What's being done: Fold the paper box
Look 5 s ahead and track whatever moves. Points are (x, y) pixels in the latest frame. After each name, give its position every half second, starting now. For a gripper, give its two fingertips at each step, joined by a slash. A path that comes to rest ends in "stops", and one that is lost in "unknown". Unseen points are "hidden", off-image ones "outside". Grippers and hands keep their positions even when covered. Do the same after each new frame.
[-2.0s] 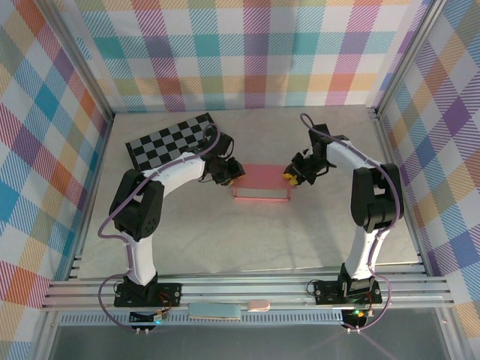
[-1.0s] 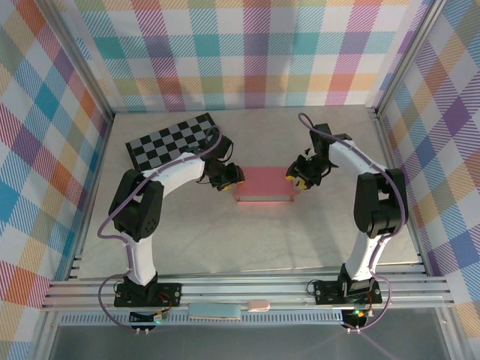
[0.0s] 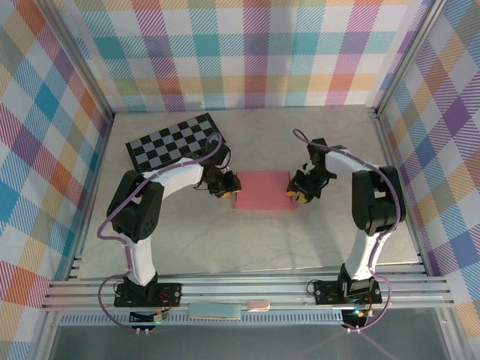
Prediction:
robot's left gripper: (230, 193)/(237, 190) (234, 193)/(237, 192) (236, 193)/(237, 193) (234, 193)/(234, 193) (233, 193)/(233, 193) (222, 190)/(230, 187) (232, 175)/(242, 182) (244, 181)/(254, 205) (256, 182)/(262, 198) (259, 188)/(262, 198) (248, 195)/(250, 204)
robot's right gripper: (290, 195)/(297, 199) (289, 196)/(294, 199) (287, 192)/(298, 199) (284, 188)/(295, 197) (277, 184)/(283, 193) (270, 181)/(274, 188) (276, 173)/(279, 181) (278, 180)/(280, 189) (279, 184)/(282, 192) (279, 180)/(284, 198) (295, 170)/(303, 189)

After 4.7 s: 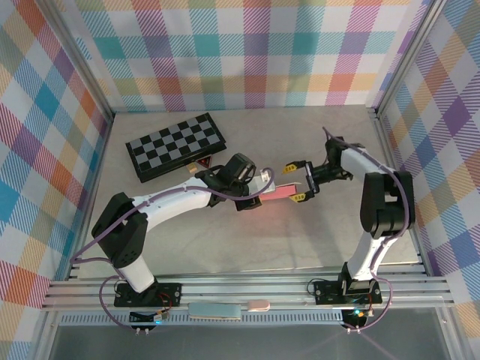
pink paper box: (269, 194) (255, 198) (247, 200) (246, 198) stops
robot's left gripper: (257, 191)/(259, 201) (241, 197)/(243, 206) (238, 196)/(240, 203) (236, 193)/(239, 201) stops
robot's right gripper: (283, 175)/(290, 196) (302, 173)/(309, 182) (289, 178)/(297, 177) (278, 173)/(285, 168) (276, 178)/(282, 172) (274, 179)/(279, 175) (276, 179)/(278, 177) (277, 178)/(277, 178) stops

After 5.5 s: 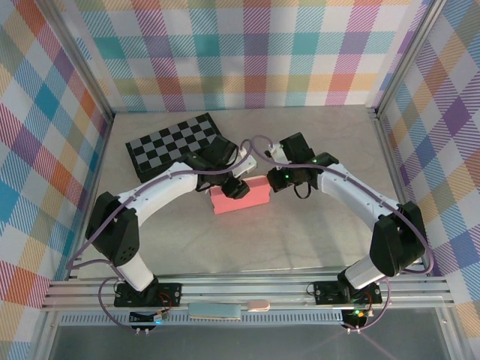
robot's left gripper: (236, 178)/(245, 189) (218, 163)/(229, 168) (197, 195)/(206, 195) (202, 198)/(210, 199) (208, 196)/(211, 196) (210, 196)/(210, 196) (212, 195)/(212, 195) (214, 195)/(214, 195) stops

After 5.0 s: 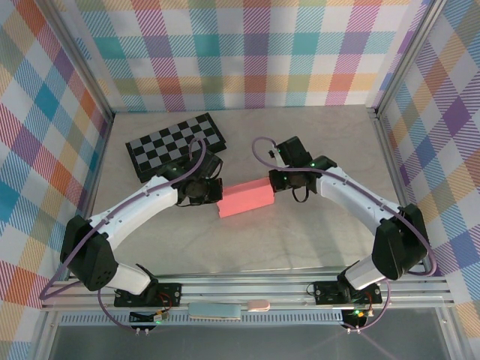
pink paper box: (245, 197) (246, 197) (247, 196) (247, 196) (247, 196) (247, 195) (247, 195) (247, 195) (247, 196) (252, 185) (256, 187)
robot's left gripper: (216, 197)/(216, 197) (216, 196)/(216, 196) (217, 197)/(217, 197) (218, 197)/(218, 197) (215, 200)/(225, 196) (217, 199)/(224, 189) (214, 200)/(218, 191) (216, 200)/(218, 194) (218, 199)/(218, 199) (229, 195)/(229, 194) (242, 197)/(242, 197)
robot's right gripper: (273, 181)/(275, 180) (269, 179)/(287, 182) (270, 174)/(277, 192) (274, 175)/(276, 185) (274, 176)/(276, 182) (274, 176)/(276, 181) (274, 177)/(276, 181) (275, 178)/(276, 181) (275, 181)/(275, 181) (279, 176)/(286, 193) (275, 171)/(281, 190)

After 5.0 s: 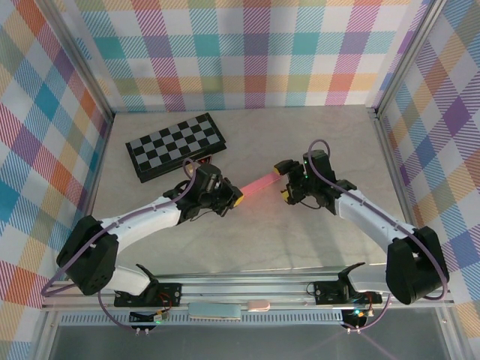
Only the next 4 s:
robot's left gripper: (242, 196)/(242, 196) (238, 205)/(239, 205) (203, 183)/(220, 165) (142, 192)/(166, 175) (144, 194)/(172, 188) (152, 181)/(178, 178) (149, 185)/(174, 182) (147, 181)/(172, 177) (147, 181)/(172, 177)
robot's right gripper: (275, 171)/(281, 190) (278, 178)/(286, 198) (302, 158)/(324, 177) (337, 185)/(367, 193) (321, 193)/(348, 195) (317, 174)/(343, 175) (317, 174)/(342, 175) (320, 171)/(345, 173) (320, 171)/(345, 173)

